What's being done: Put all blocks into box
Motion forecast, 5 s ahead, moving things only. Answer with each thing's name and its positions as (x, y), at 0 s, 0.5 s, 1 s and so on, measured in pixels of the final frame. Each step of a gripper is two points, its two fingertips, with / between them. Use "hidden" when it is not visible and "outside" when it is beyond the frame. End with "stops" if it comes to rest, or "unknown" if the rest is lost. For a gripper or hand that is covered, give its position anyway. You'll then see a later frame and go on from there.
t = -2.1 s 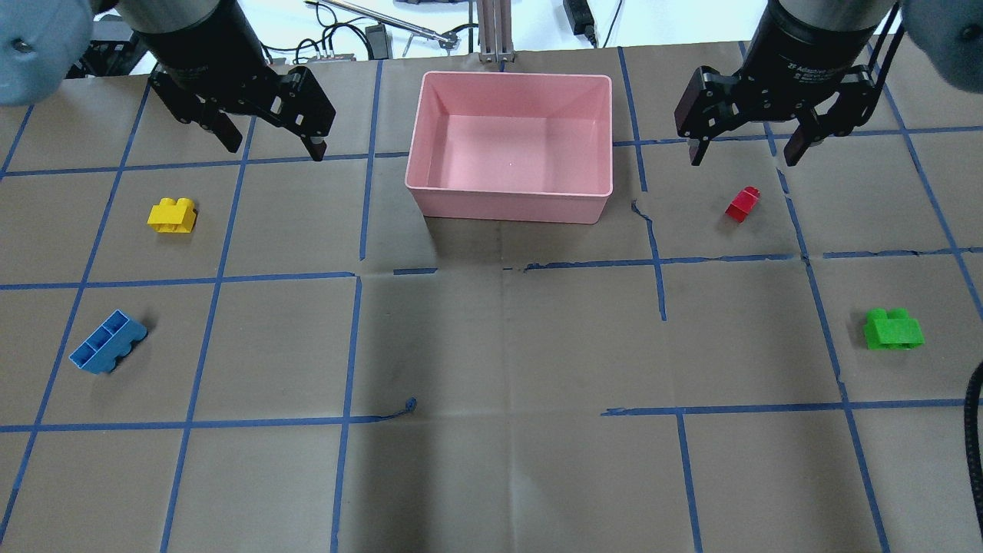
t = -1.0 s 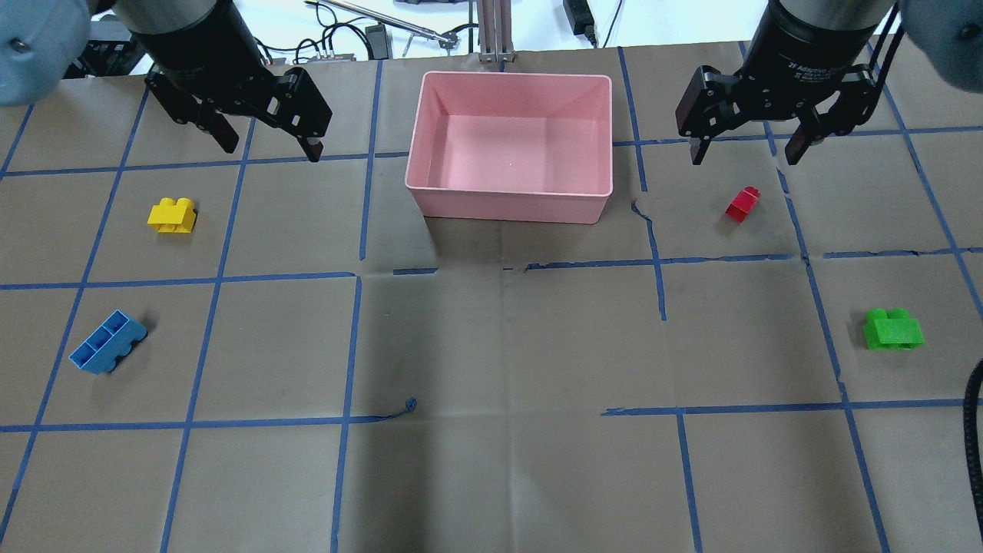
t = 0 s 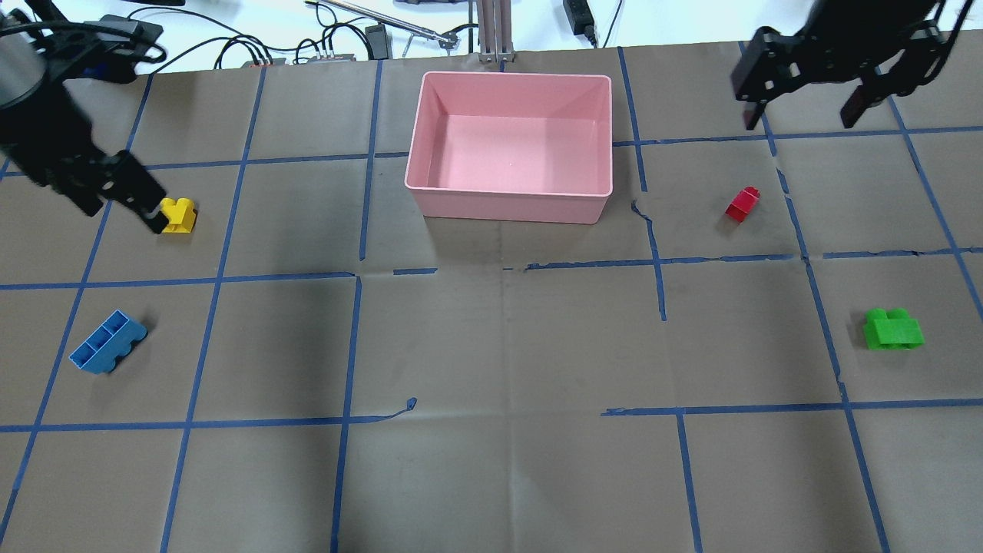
blue block: (109, 343) (109, 343) (109, 343) (111, 335) (119, 305) (127, 276) (181, 216) (285, 136) (410, 107) (445, 118) (459, 134)
green block: (892, 329) (892, 329) (892, 329) (892, 329) (892, 329) (892, 329) (892, 329) (893, 328) (905, 313) (950, 229) (851, 173)
robot's left gripper: (101, 212)/(163, 227) (48, 240)/(88, 269) (78, 273)/(109, 304) (104, 313)/(133, 339) (119, 329)/(133, 342) (123, 291)/(134, 302) (183, 198)/(192, 212) (297, 118)/(305, 135) (425, 91)/(430, 108) (449, 92)/(456, 115) (368, 75)/(384, 113)
robot's right gripper: (756, 124)/(845, 122) (916, 129)/outside outside (955, 238)/outside (895, 287)/(960, 293) (869, 311)/(928, 313) (861, 321)/(918, 321) (861, 326)/(910, 327) (879, 307)/(922, 307) (933, 219)/(981, 218) (916, 125)/(968, 122)

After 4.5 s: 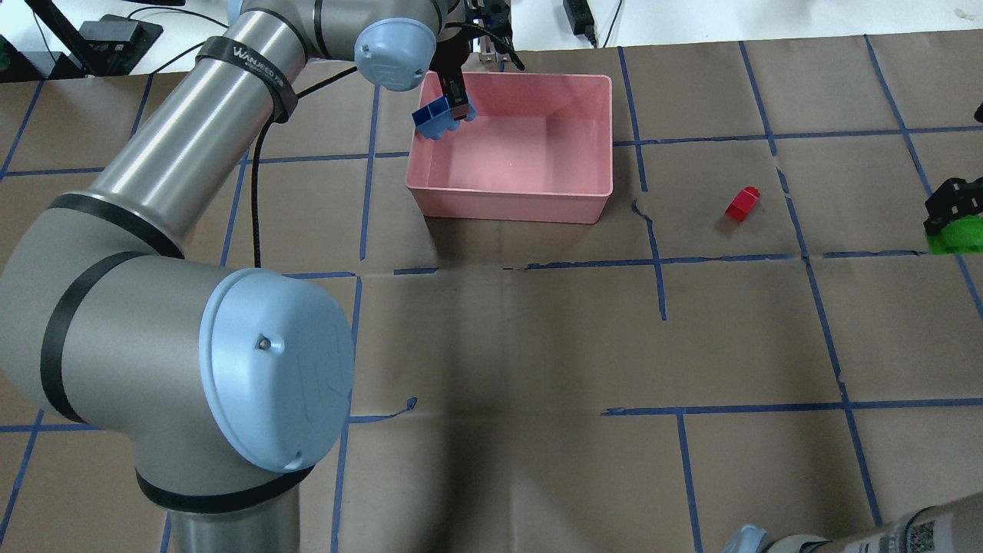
blue block: (444, 117) (458, 133) (472, 149) (482, 161) stops
green block: (958, 233) (859, 178) (760, 123) (666, 91) (585, 126) (551, 145) (540, 164) stops
yellow block: hidden hidden hidden (172, 217) (172, 217) (172, 217) (171, 218) (177, 198) (220, 159) (307, 105) (366, 109)
robot's left gripper: (450, 93)/(456, 114) (382, 75)/(397, 113) (242, 108)/(252, 145) (168, 153)/(155, 194) (167, 169)/(149, 211) (167, 198)/(152, 240) (174, 203)/(164, 233) (177, 198)/(174, 208) (206, 160)/(204, 168) (297, 103)/(297, 111) (418, 97)/(419, 105)
robot's right gripper: (929, 228)/(977, 227) (924, 131)/(977, 129) (784, 82)/(836, 78) (611, 84)/(658, 82) (556, 126)/(596, 125) (529, 136)/(577, 140) (531, 119)/(587, 123) (585, 89)/(649, 92) (706, 76)/(772, 85) (760, 111)/(822, 126) (752, 138)/(804, 162)

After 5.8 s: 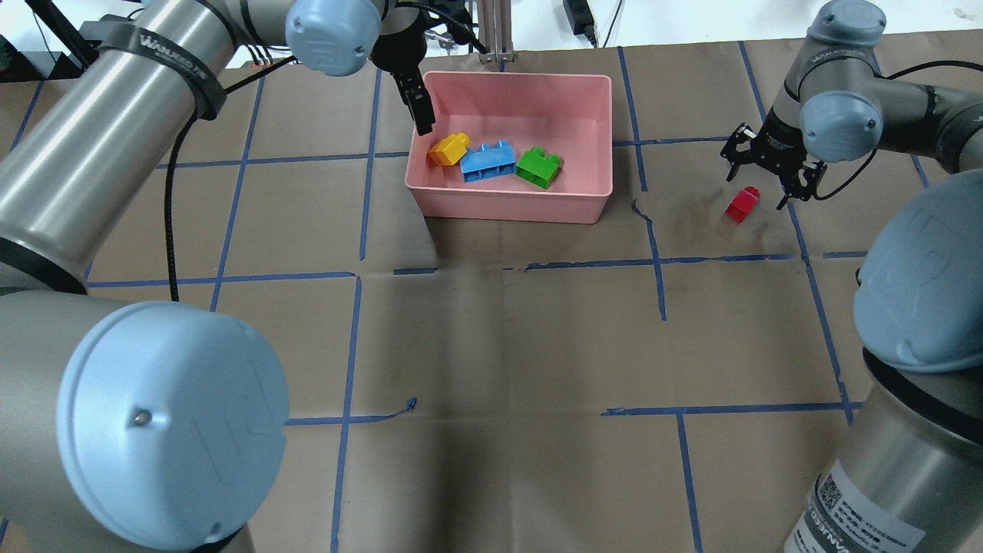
small red block: (743, 203) (743, 203) (735, 198) (734, 136) (677, 72) (584, 90) (560, 119) (580, 139) stops
robot's left gripper: (406, 99)/(422, 131) (314, 102)/(353, 130) (274, 118)/(342, 129) (265, 119)/(340, 116) (252, 114)/(329, 111) stops
robot's right gripper: (732, 181)/(778, 207) (732, 189)/(761, 206) (732, 191)/(746, 200) (730, 129)/(746, 137) (675, 56)/(693, 64) (569, 75)/(587, 80) (549, 113)/(568, 116) (535, 120)/(584, 130) (550, 102)/(604, 114) (637, 105)/(703, 111) (691, 128)/(770, 129)

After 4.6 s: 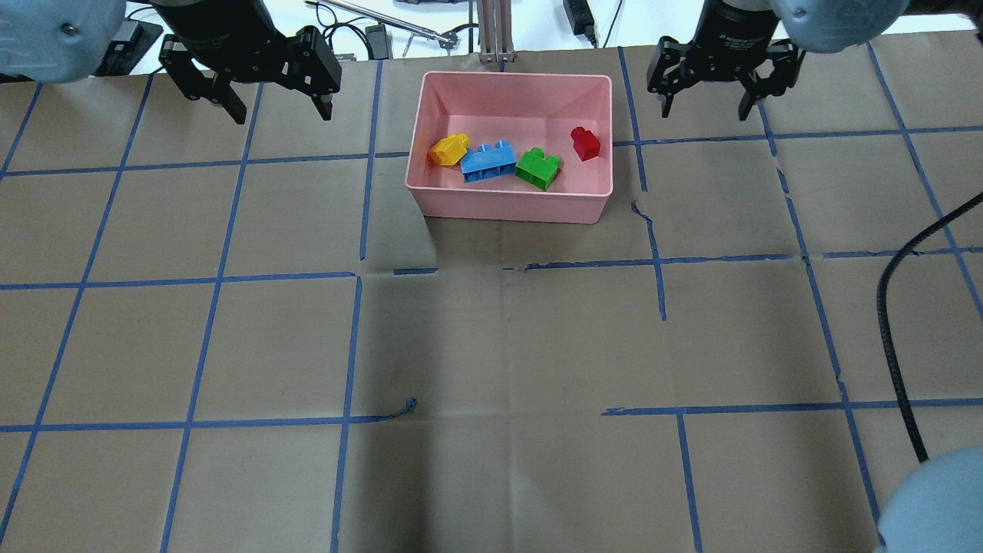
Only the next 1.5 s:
robot's right gripper: (663, 114)/(733, 117) (685, 133)/(766, 133) (668, 146)/(750, 146) (682, 145)/(765, 144)

